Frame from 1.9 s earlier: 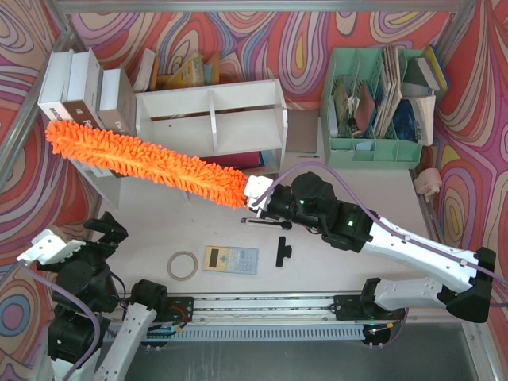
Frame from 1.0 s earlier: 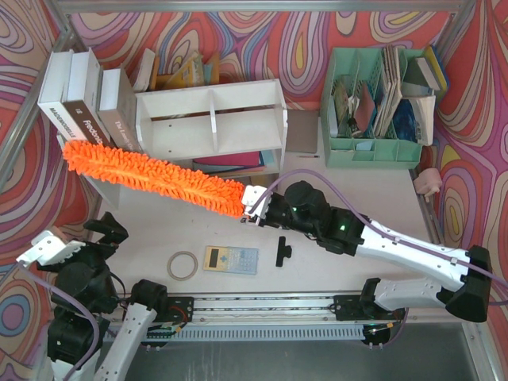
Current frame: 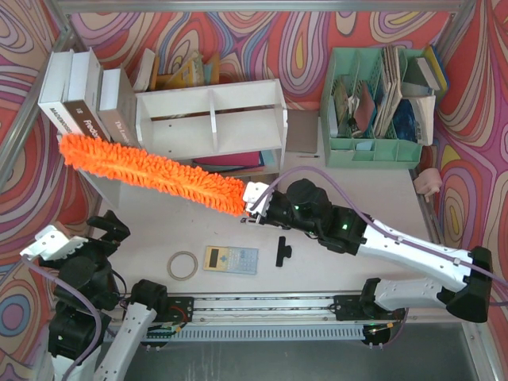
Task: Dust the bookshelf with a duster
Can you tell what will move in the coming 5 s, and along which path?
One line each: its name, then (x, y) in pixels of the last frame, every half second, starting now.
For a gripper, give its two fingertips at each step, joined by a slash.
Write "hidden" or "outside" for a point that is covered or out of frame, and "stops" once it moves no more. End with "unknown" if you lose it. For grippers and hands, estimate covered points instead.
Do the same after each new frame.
orange fluffy duster: (164, 175) (170, 183) (175, 190) (174, 187) (160, 170) (168, 189) (175, 163) (187, 188) (187, 185) (186, 181) (186, 179)
robot's right gripper: (248, 205)/(251, 196) (251, 211)/(254, 202) (253, 207)/(257, 199) (253, 214)/(256, 206) (240, 202)/(243, 193) (246, 218)/(249, 209) (259, 203)/(263, 194) (263, 219)/(266, 211) (262, 217)/(265, 209) (261, 215)/(265, 206) (264, 219)/(268, 211)

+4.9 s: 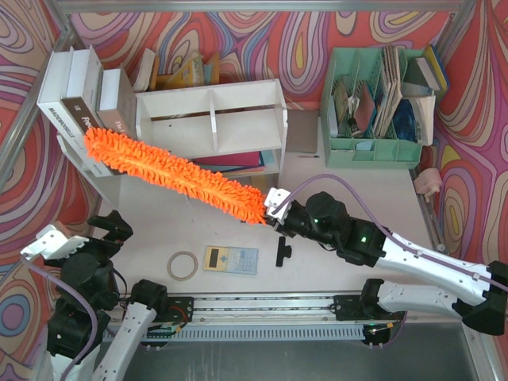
orange fluffy duster: (186, 178) (190, 185) (196, 181) (199, 182) (203, 184) (210, 179) (223, 161) (211, 158) (197, 158) (185, 157) (175, 154)
white Mademoiselle book: (72, 113) (72, 113) (72, 113) (72, 113) (72, 113) (72, 113) (72, 113) (71, 114) (65, 115) (56, 118) (49, 121)
brown and white Fredonia book: (94, 111) (92, 111) (92, 111) (92, 111) (92, 111) (92, 111) (92, 111) (91, 111) (82, 111) (73, 113) (64, 114)
grey The Lonely Ones book: (123, 116) (123, 116) (123, 116) (123, 116) (123, 116) (123, 116) (123, 116) (122, 116) (115, 115) (109, 116) (105, 117)
robot's right gripper: (263, 216)/(267, 208) (265, 217)/(269, 209) (271, 213)/(275, 205) (273, 222)/(277, 214) (277, 228)/(281, 220) (283, 223)/(287, 215) (288, 216)/(293, 209) (277, 213)/(282, 206) (265, 209)/(269, 202) (252, 207)/(256, 200) (245, 205)/(250, 197)

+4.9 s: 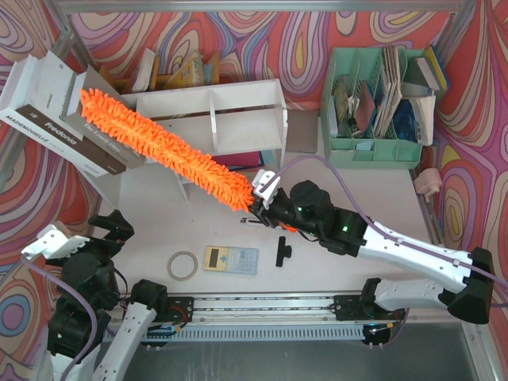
orange fluffy duster: (175, 156) (177, 147) (169, 137) (175, 144) (186, 161) (187, 166) (193, 176) (199, 178) (202, 158) (177, 132) (159, 134)
robot's right gripper: (246, 206)/(250, 198) (246, 202)/(251, 195) (236, 192)/(241, 185) (239, 198)/(244, 191) (248, 217)/(253, 211) (249, 219)/(254, 212) (256, 226)/(260, 220) (260, 229)/(265, 223) (257, 213)/(263, 207) (221, 200)/(227, 196) (186, 203)/(194, 201)

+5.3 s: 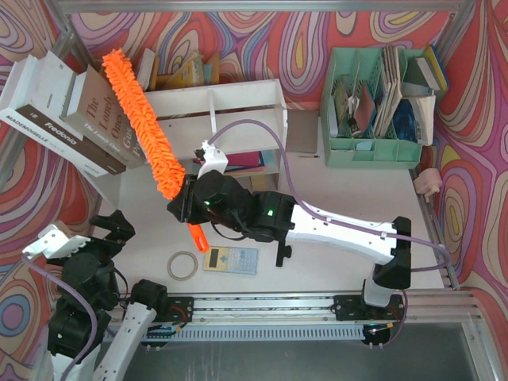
orange fluffy duster: (148, 135) (179, 125) (172, 122) (157, 130) (153, 135) (143, 138) (166, 129) (191, 117) (193, 116) (195, 119) (204, 115)
robot's right gripper: (170, 206)/(178, 205) (186, 196)/(195, 196) (183, 190)/(192, 189) (170, 207)/(179, 205) (201, 199)/(210, 197) (176, 206)/(184, 203) (188, 210)/(196, 207) (220, 185)/(229, 184) (198, 197)/(207, 194) (220, 193)/(229, 191) (211, 196)/(220, 194)

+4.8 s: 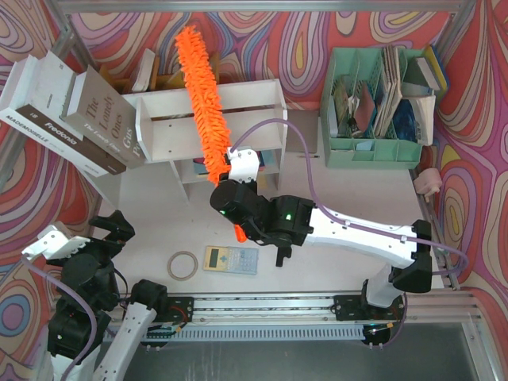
orange fluffy duster: (209, 113) (199, 117) (214, 115) (254, 104) (232, 110) (220, 112) (262, 106) (251, 106) (269, 104) (268, 103) (246, 107)
robot's right gripper: (223, 192)/(231, 190) (205, 201)/(213, 198) (229, 190)/(238, 189) (257, 182)/(266, 182) (243, 183)/(251, 181) (231, 186)/(239, 184) (267, 179)/(275, 179) (244, 185)/(253, 183) (269, 177)/(277, 176) (272, 175)/(281, 175) (258, 179)/(266, 178)

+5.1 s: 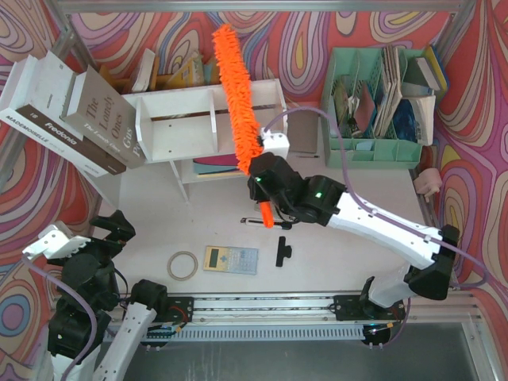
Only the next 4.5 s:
orange fluffy duster: (241, 108) (236, 111) (272, 103) (249, 114) (194, 157) (197, 180) (201, 182) (198, 186) (196, 178) (193, 176)
robot's right gripper: (250, 183)/(258, 182) (238, 188)/(247, 186) (278, 177)/(287, 176) (257, 182)/(266, 180) (228, 227)/(236, 222) (243, 245)/(250, 240) (242, 246)/(249, 241) (240, 249)/(247, 244) (236, 237)/(243, 232) (230, 240)/(237, 235)

